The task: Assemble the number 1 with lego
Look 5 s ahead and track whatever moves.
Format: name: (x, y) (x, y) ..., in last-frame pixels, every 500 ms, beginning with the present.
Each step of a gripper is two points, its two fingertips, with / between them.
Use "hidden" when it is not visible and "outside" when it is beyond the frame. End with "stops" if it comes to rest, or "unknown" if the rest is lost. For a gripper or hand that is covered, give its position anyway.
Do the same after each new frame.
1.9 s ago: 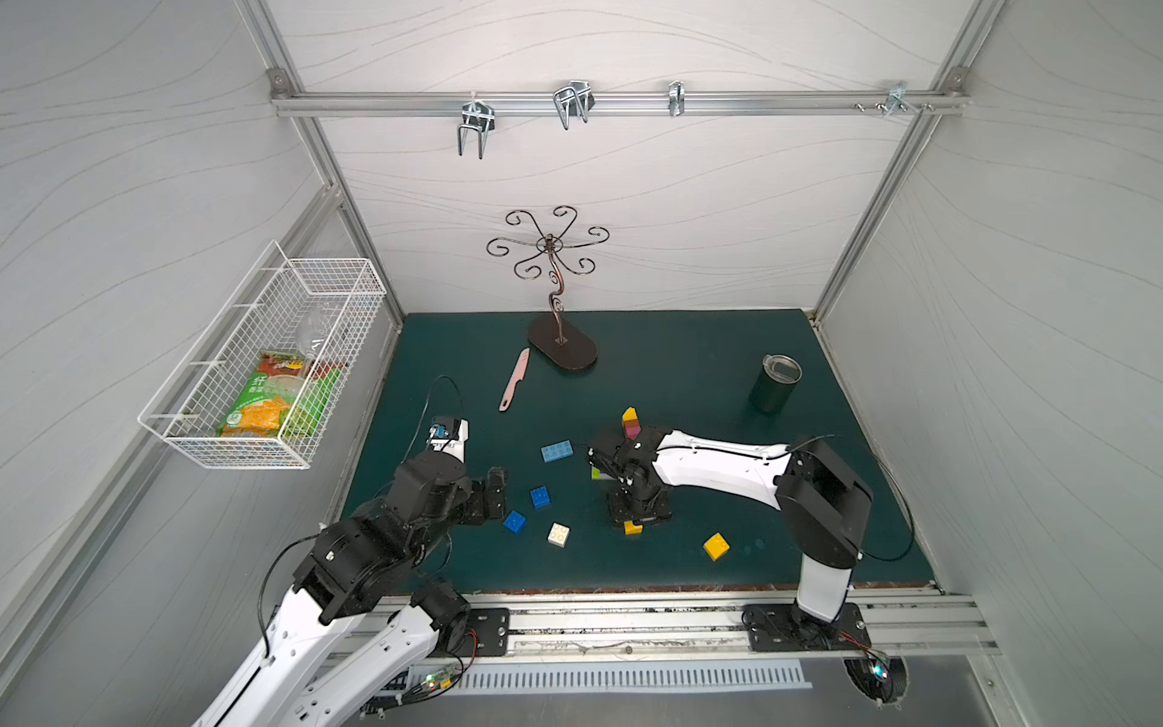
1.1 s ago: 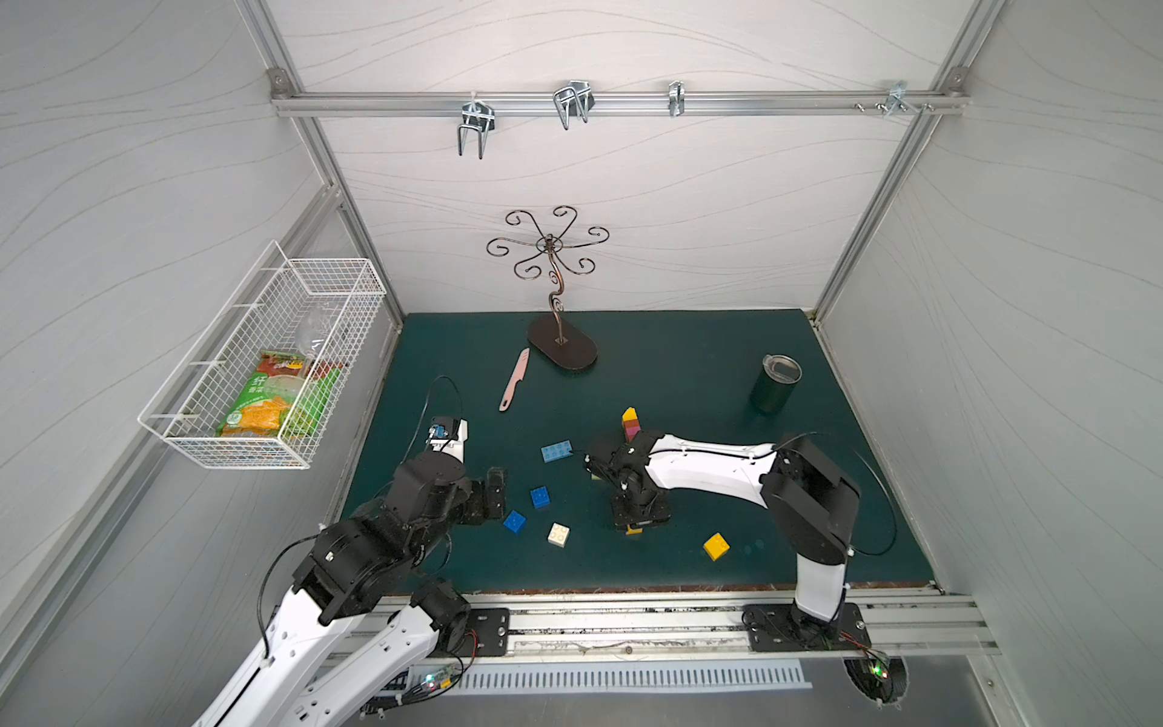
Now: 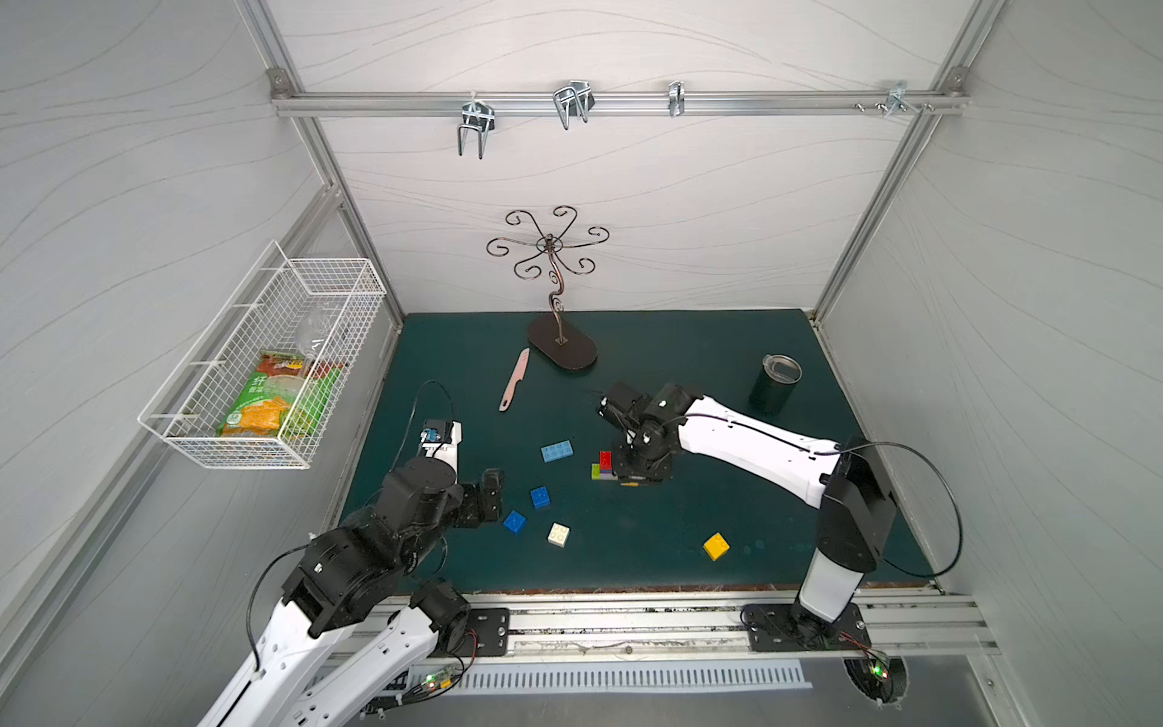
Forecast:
yellow sloped lego brick: (629, 478) (614, 447) (609, 451) stops
left gripper: (496, 474)/(496, 513) (512, 489)/(502, 531) (523, 505)/(503, 549) (522, 504)/(503, 548) (521, 503)/(503, 547) (520, 500)/(502, 546) (518, 500)/(500, 545) (518, 498)/(500, 543) (517, 495)/(500, 540) stops
right gripper: (618, 478)/(640, 478) (603, 445)/(625, 445) (598, 449)/(620, 449) (597, 451)/(619, 451) (596, 453)/(618, 453) (596, 453)/(618, 453) (596, 453)/(619, 453) (607, 447)/(638, 449) (621, 446)/(655, 450) (626, 451)/(654, 454) (622, 438)/(647, 441)

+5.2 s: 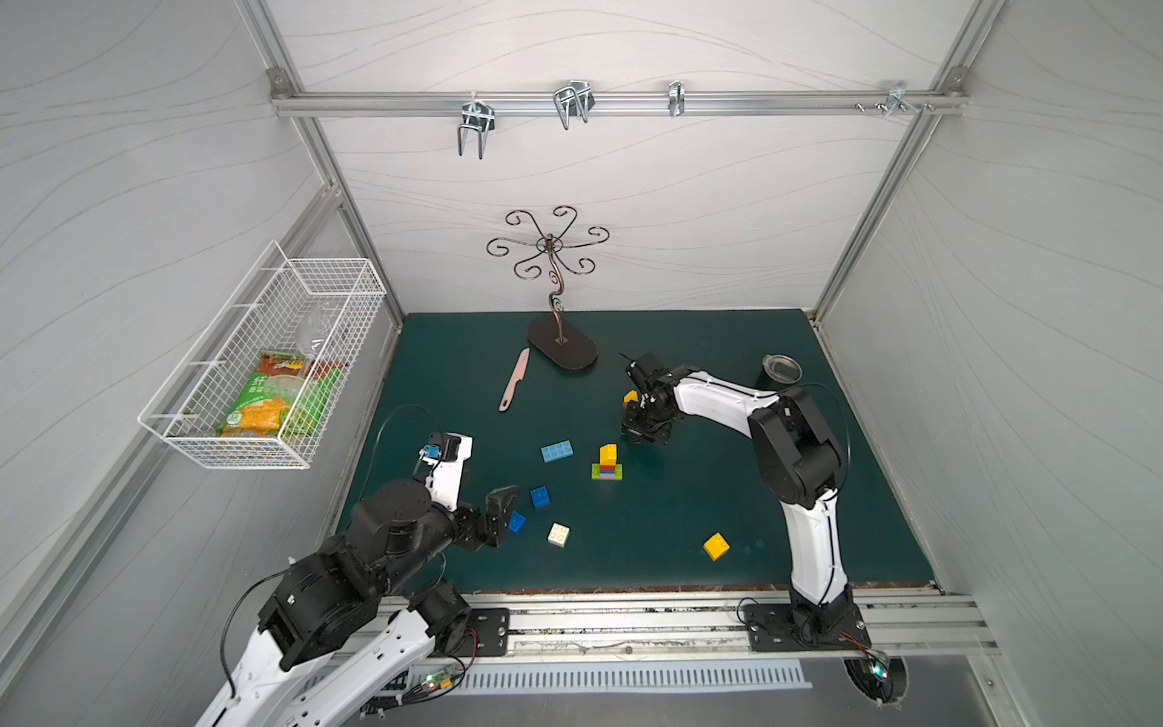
yellow sloped lego brick: (607, 454) (607, 454) (607, 454) (607, 454) (608, 453) (609, 446) (612, 438) (615, 432) (603, 431) stops
right gripper: (623, 431)/(647, 434) (642, 451)/(645, 431) (627, 482)/(632, 463) (605, 477)/(612, 462) (600, 467)/(608, 452) (606, 454)/(612, 437) (608, 446)/(615, 429) (612, 439)/(617, 423) (597, 435)/(604, 422) (585, 427)/(602, 422) (589, 409)/(614, 407)

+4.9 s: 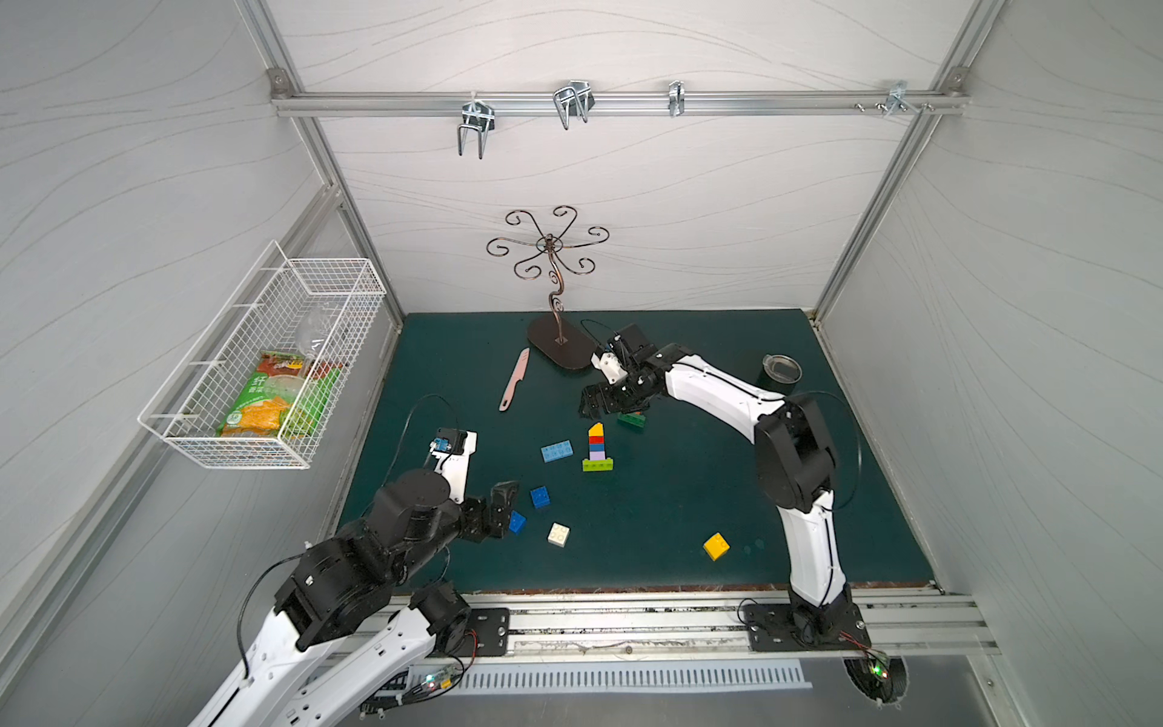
lego stack with dark green base: (634, 409) (634, 409) (634, 409) (636, 409) (642, 409) (652, 425) stops
right gripper: (583, 413)/(607, 409) (623, 383)/(658, 394) (626, 381)/(660, 394) (626, 386)/(658, 398) (631, 405)/(655, 410) (643, 426)/(664, 430) (635, 403)/(670, 410) (603, 412)/(641, 415) (567, 433)/(605, 430) (538, 450)/(576, 442) (539, 454)/(573, 446)

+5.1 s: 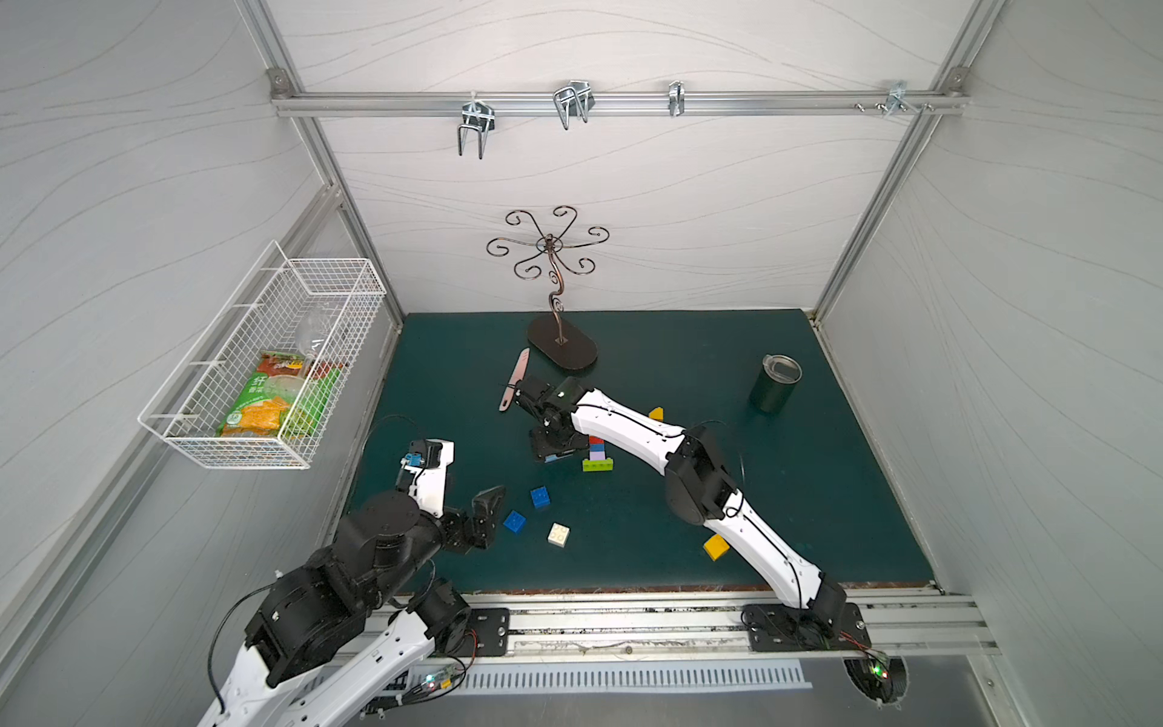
long light blue lego brick: (556, 451) (556, 451) hidden (634, 500) (625, 510) stops
left gripper: (502, 489)/(489, 536) (502, 489)/(489, 536) (503, 489)/(490, 536) (503, 487)/(491, 535) (506, 480)/(499, 523) (531, 487)/(530, 525) (568, 512)/(563, 544) (570, 517)/(560, 548) (567, 521)/(554, 549) stops
right gripper: (540, 454)/(572, 447) (541, 454)/(572, 447) (551, 438)/(582, 432) (606, 488)/(637, 486) (608, 510)/(645, 509) (631, 487)/(669, 489) (690, 478)/(713, 482) (681, 480)/(703, 483) stops

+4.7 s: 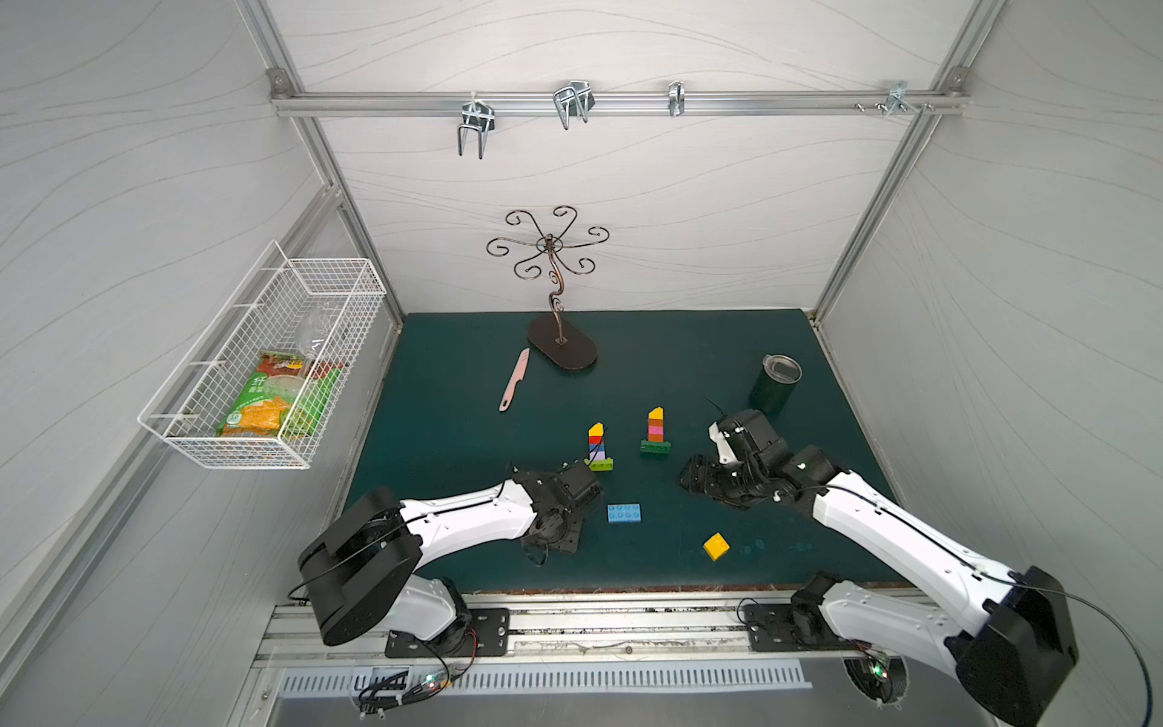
left gripper: (563, 525)/(554, 545) (563, 525)/(554, 545) (565, 520)/(556, 540) (582, 507)/(575, 527) (609, 495)/(605, 514) (618, 498)/(615, 516) stops
right gripper: (681, 480)/(703, 483) (680, 481)/(702, 485) (679, 479)/(701, 483) (684, 478)/(708, 483) (697, 480)/(721, 486) (706, 481)/(729, 488) stops

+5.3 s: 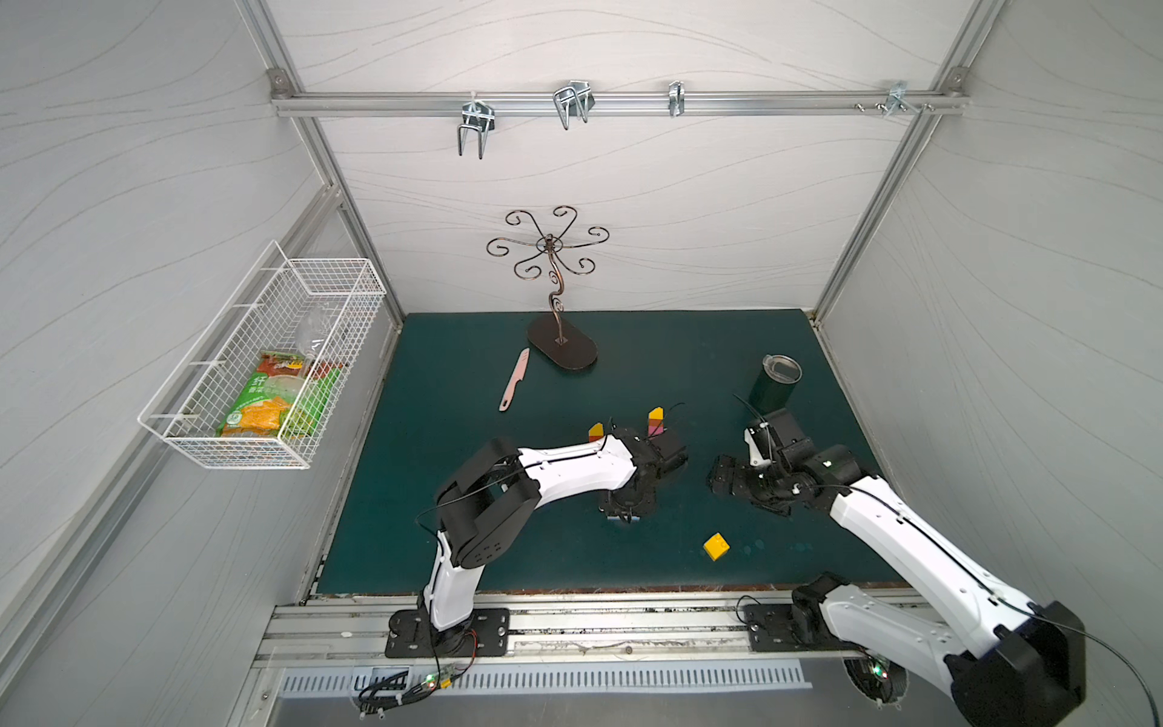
left gripper: (625, 502)/(622, 520) (617, 489)/(613, 515) (591, 467)/(586, 498) (543, 474)/(534, 503) (540, 481)/(539, 507) (538, 486)/(541, 509) (549, 489)/(552, 509) (589, 495)/(590, 514) (609, 498)/(609, 516) stops

